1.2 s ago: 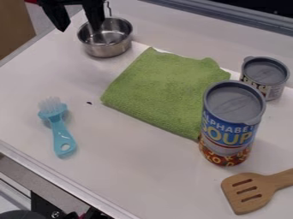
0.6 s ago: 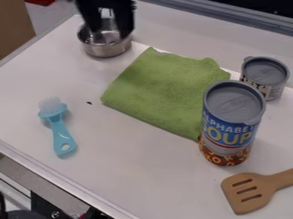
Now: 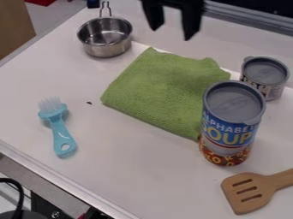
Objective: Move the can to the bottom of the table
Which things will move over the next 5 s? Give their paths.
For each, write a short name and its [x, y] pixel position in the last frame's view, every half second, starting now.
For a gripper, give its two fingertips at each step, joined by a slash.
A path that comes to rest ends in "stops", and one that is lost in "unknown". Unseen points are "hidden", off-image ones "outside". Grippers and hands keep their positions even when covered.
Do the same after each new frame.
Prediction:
alphabet soup can: [231, 123] [231, 123] [231, 123] [230, 123] [225, 127] [221, 131] [203, 138] [177, 146] [158, 152] [136, 161] [132, 162]
black robot gripper: [154, 30]/[187, 40] [195, 52]/[233, 65] [211, 65]/[251, 81] [224, 78]/[264, 97] [220, 92]/[260, 111] [216, 106]/[255, 126] [201, 121]/[237, 142] [178, 131]/[212, 155] [159, 134]/[191, 160] [138, 133]/[168, 159] [149, 112]/[180, 137]

